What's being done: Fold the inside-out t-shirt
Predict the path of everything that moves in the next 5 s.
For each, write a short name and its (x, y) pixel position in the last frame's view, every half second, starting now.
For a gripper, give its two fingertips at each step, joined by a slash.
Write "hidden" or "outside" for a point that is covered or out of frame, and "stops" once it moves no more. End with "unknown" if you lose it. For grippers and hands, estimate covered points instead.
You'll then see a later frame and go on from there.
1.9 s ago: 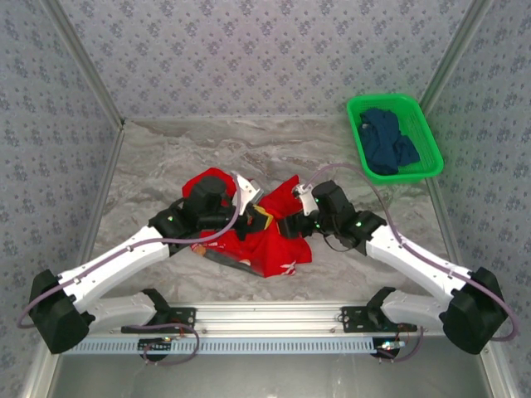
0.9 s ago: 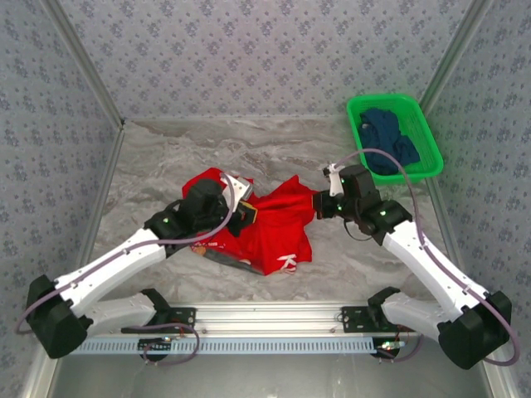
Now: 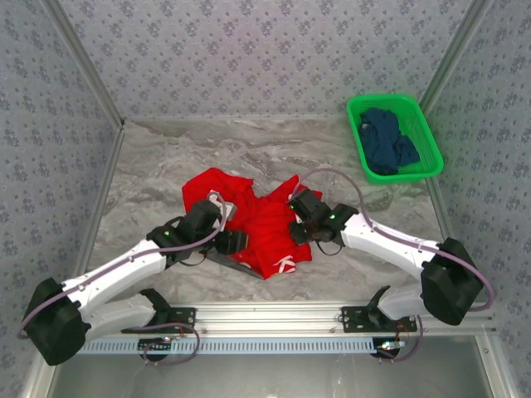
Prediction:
red t-shirt: (250, 221) (250, 221) (250, 221) (250, 221) (253, 221) (256, 221) (257, 221) (276, 216) (282, 212) stops
robot's left gripper: (230, 236)/(245, 240) (243, 231)/(261, 238) (235, 231)/(255, 237) (225, 219)/(246, 224) (193, 208)/(216, 207) (206, 221)/(227, 223) (212, 226)/(222, 228) (218, 205)/(218, 205) (212, 198)/(212, 198) (206, 225)/(206, 225) (197, 249)/(209, 242)
robot's right gripper: (294, 232)/(298, 231) (296, 235)/(308, 231) (298, 237)/(306, 238) (304, 232)/(305, 232) (346, 209)/(346, 209) (353, 197)/(353, 197) (351, 196)/(352, 196) (380, 177)/(381, 177) (388, 170)/(389, 170) (385, 174)/(385, 174) (381, 178)/(382, 178)

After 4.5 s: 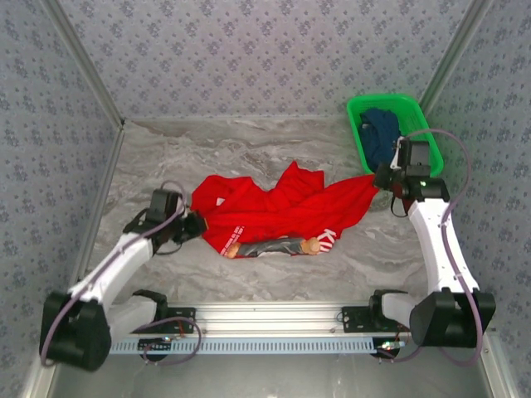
red t-shirt: (280, 212) (280, 213) (280, 213) (280, 214) (280, 214) (276, 195) (274, 168) (284, 170) (287, 172) (284, 174) (280, 175)
robot's left gripper: (205, 226)/(205, 226) (197, 248)/(209, 242) (202, 233)/(219, 232) (203, 231)/(219, 234) (208, 228)/(209, 228) (191, 183)/(191, 183) (128, 96)/(128, 96) (94, 93)/(94, 93) (126, 84)/(126, 84) (95, 22)/(95, 22) (188, 206)/(188, 206)
robot's right gripper: (385, 174)/(385, 175) (381, 178)/(382, 178) (376, 178)/(377, 178) (375, 179)/(375, 179) (375, 179)/(375, 179) (389, 158)/(390, 158) (455, 93)/(455, 94) (523, 79)/(524, 79) (428, 34)/(429, 34) outside (374, 195)/(375, 196)

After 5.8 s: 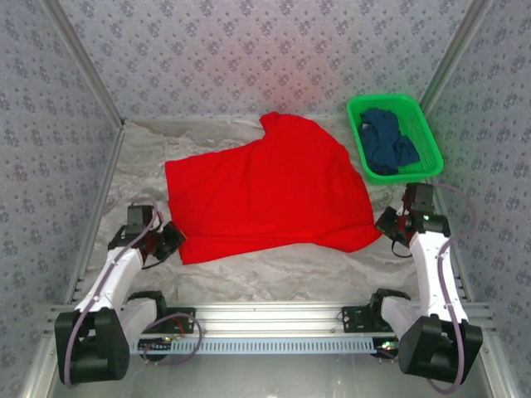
red t-shirt: (276, 193) (276, 194) (276, 194) (276, 196) (273, 207) (269, 211) (265, 208) (265, 207) (268, 199) (270, 191) (270, 191)
robot's left gripper: (183, 240)/(183, 240) (181, 248)/(189, 240) (168, 203)/(186, 190) (191, 164)/(208, 155) (179, 171)/(194, 160) (176, 170)/(191, 160) (173, 171)/(189, 159) (172, 175)/(187, 163) (179, 161)/(192, 149) (185, 159)/(200, 147) (191, 179)/(208, 167)
robot's right gripper: (384, 227)/(385, 228) (382, 230)/(389, 234) (322, 190)/(338, 191) (318, 184)/(332, 186) (322, 209)/(334, 211) (328, 199)/(340, 202) (306, 151)/(319, 153) (297, 161)/(308, 164) (308, 148)/(317, 152) (308, 144)/(321, 147) (310, 229)/(325, 227)

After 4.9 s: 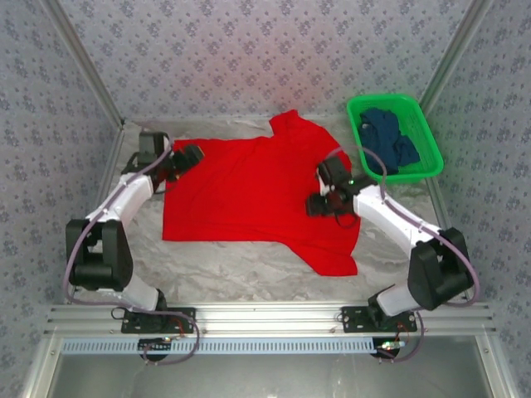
robot's left gripper: (183, 168)/(199, 155) (195, 200)/(213, 190) (208, 216)/(226, 210) (195, 227)/(215, 221) (163, 220)/(183, 210) (181, 217)/(200, 209) (185, 219)/(204, 211) stops
robot's right gripper: (311, 209)/(326, 208) (300, 258)/(314, 250) (308, 259)/(309, 258) (304, 257)/(317, 252) (312, 266)/(321, 262) (313, 259)/(313, 259) (325, 250)/(332, 251) (306, 264)/(314, 259) (304, 272)/(313, 264) (305, 266)/(306, 266) (299, 263)/(299, 264)

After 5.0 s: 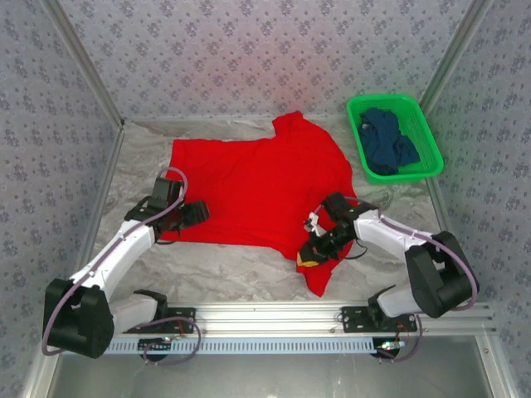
robot's left gripper: (183, 219)/(203, 212) (183, 219)/(203, 212) (182, 218)/(202, 211) (181, 216)/(201, 209) (227, 220)/(243, 220) (247, 234)/(262, 237) (223, 228)/(239, 226) (274, 248)/(285, 252) (291, 258)/(298, 266) (298, 257)/(304, 264) (299, 265)/(299, 265)
robot's right gripper: (299, 263)/(299, 264) (309, 269)/(325, 268) (328, 262)/(345, 266) (319, 252)/(333, 252) (333, 249)/(344, 251) (294, 263)/(311, 256) (299, 270)/(301, 268) (300, 255)/(300, 255) (302, 250)/(302, 250) (302, 249)/(302, 249) (304, 248)/(309, 250)

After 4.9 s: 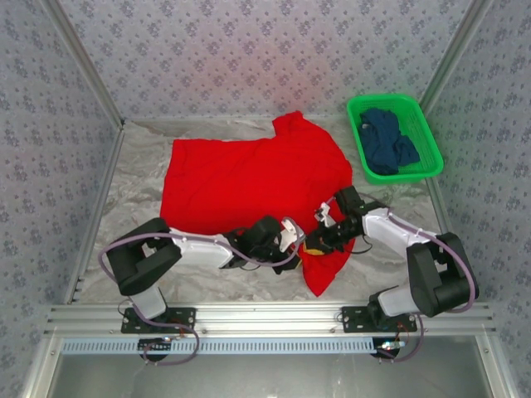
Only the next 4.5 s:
red t-shirt: (268, 196) (268, 197) (270, 199) (271, 199) (272, 198) (275, 192) (276, 184) stops
robot's left gripper: (301, 261)/(301, 261) (288, 282)/(288, 282) (286, 288)/(288, 292) (259, 231)/(268, 237) (195, 198)/(208, 191) (197, 184)/(209, 177) (192, 182)/(205, 174) (170, 201)/(182, 195) (173, 204)/(177, 202) (173, 206)/(178, 204)
robot's right gripper: (304, 249)/(306, 251) (322, 256)/(330, 259) (335, 243)/(344, 244) (323, 228)/(339, 228) (311, 197)/(327, 199) (312, 178)/(326, 181) (310, 173)/(324, 175) (308, 199)/(324, 199) (305, 202)/(321, 202) (305, 202)/(321, 202)

